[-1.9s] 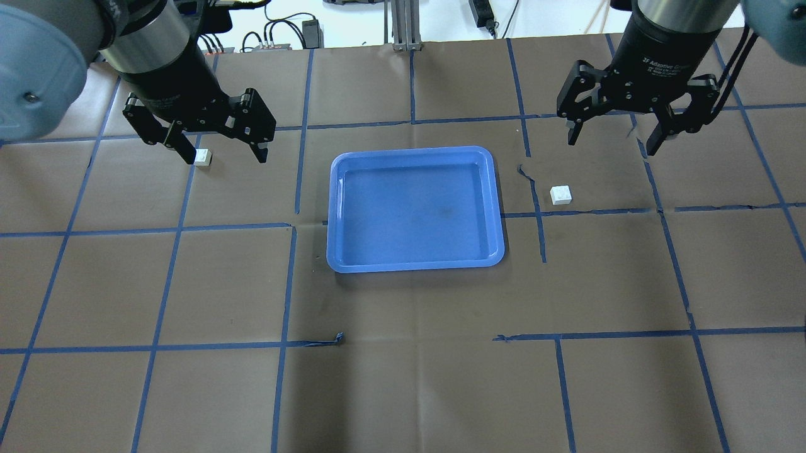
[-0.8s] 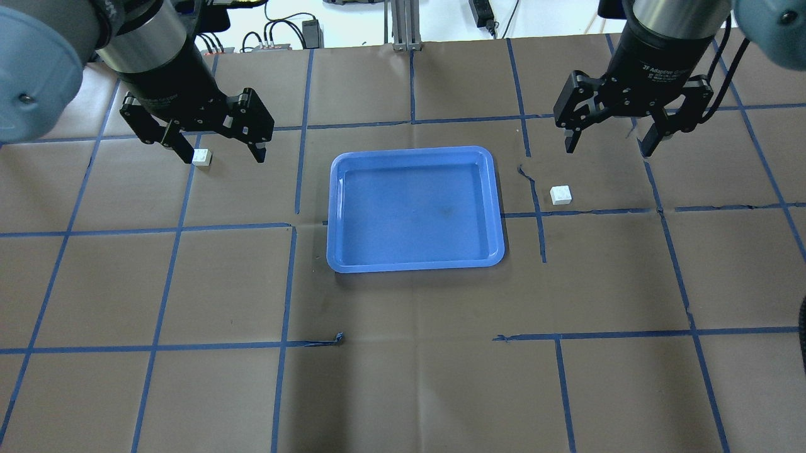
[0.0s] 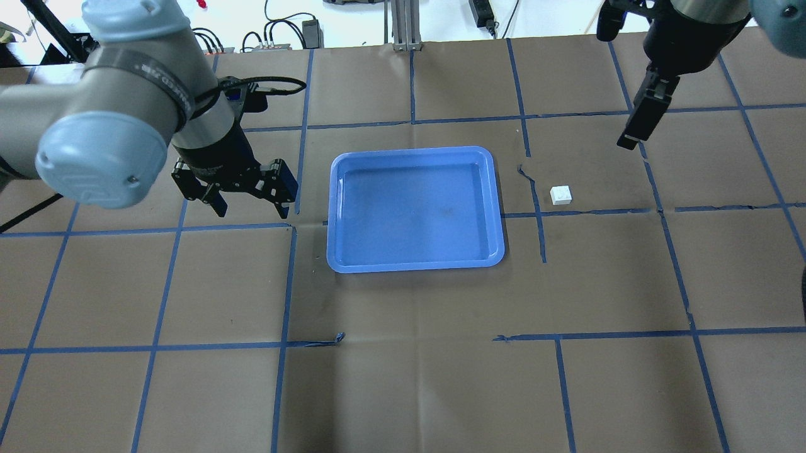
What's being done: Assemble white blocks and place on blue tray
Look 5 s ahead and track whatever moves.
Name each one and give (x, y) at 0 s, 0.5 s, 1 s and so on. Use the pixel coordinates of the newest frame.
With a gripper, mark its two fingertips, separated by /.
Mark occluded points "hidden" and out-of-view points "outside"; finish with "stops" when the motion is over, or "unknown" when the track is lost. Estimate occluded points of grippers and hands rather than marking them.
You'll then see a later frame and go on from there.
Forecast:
white block: hidden hidden hidden (203, 157) (203, 157) (203, 157) (203, 157) (203, 157) (200, 156) (232, 146) (301, 158)
white block: (560, 195) (560, 195) (560, 195) (560, 195) (560, 195) (560, 195) (560, 195) (560, 195) (558, 193) (559, 187) (567, 170)
robot's left gripper: (228, 212)/(283, 212) (252, 225)/(299, 233) (218, 202)/(245, 231) (172, 148)/(180, 184) (184, 136)/(177, 171) (198, 146)/(190, 180) (201, 146)/(193, 180) (204, 147)/(196, 178) (202, 152)/(199, 166) (220, 139)/(216, 153) (302, 147)/(298, 162)
robot's right gripper: (624, 145)/(641, 104) (649, 144)/(637, 101) (618, 166)/(603, 125) (586, 198)/(573, 158) (584, 206)/(574, 168) (582, 209)/(572, 172) (575, 207)/(566, 170) (571, 206)/(563, 175) (566, 199)/(562, 182) (566, 197)/(563, 182) (575, 175)/(572, 160)

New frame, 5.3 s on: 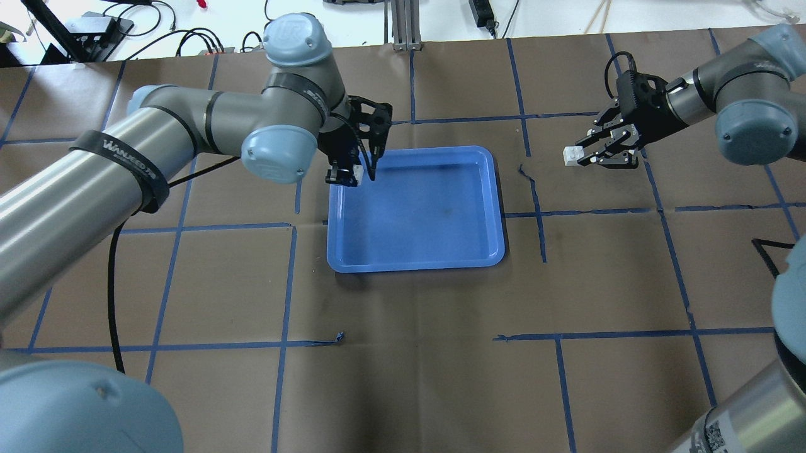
white block: (354, 175) (388, 201) (404, 215) stops
white block: (573, 155) (569, 156) (562, 157) (553, 158) (546, 161) (530, 168) (491, 175) (452, 183) (434, 194) (427, 204) (426, 210)
robot's left gripper: (354, 169)/(350, 184) (398, 200)/(396, 216) (405, 206)/(404, 221) (405, 210)/(406, 225) (403, 198)/(404, 230) (381, 184)/(383, 227) (324, 176)/(329, 228) (283, 160)/(314, 205) (201, 129)/(258, 148) (178, 133)/(241, 141) (174, 123)/(239, 129)
robot's right gripper: (580, 163)/(578, 148) (576, 162)/(576, 147) (569, 163)/(568, 149) (561, 165)/(560, 150) (552, 168)/(551, 153) (538, 175)/(537, 160) (498, 184)/(498, 168) (456, 189)/(457, 174) (436, 203)/(437, 188) (431, 211)/(433, 196) (431, 218)/(433, 203)

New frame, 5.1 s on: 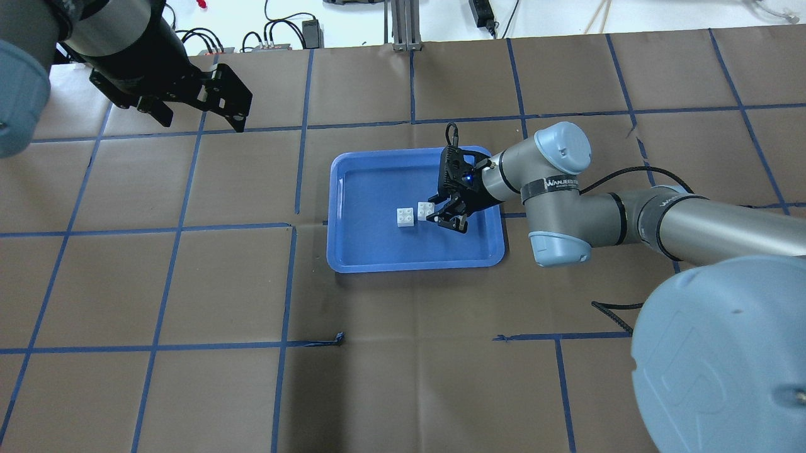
robot's left gripper: (175, 121)/(241, 124) (195, 132)/(260, 123) (193, 142)/(258, 137) (176, 147)/(244, 143) stops
robot's right gripper: (430, 218)/(432, 203) (426, 220)/(428, 205) (426, 221)/(427, 206) (426, 222)/(427, 206) (426, 222)/(427, 207) (426, 224)/(427, 209) (426, 224)/(427, 209) (426, 225)/(427, 209) (426, 225)/(428, 207) (427, 229)/(431, 196) (437, 217)/(445, 178)

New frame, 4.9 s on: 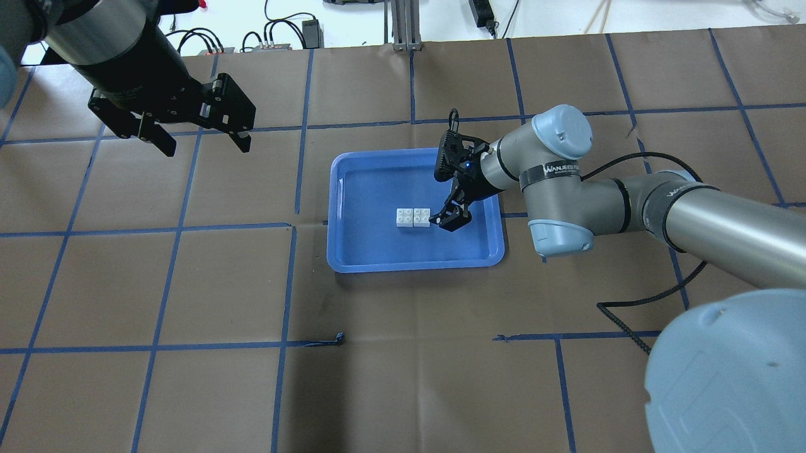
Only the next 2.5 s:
robot's right gripper: (434, 220)/(441, 181) (461, 207)/(474, 171) (507, 193)/(534, 163) (549, 164)/(606, 155) (570, 143)/(641, 149) (567, 153)/(638, 160)

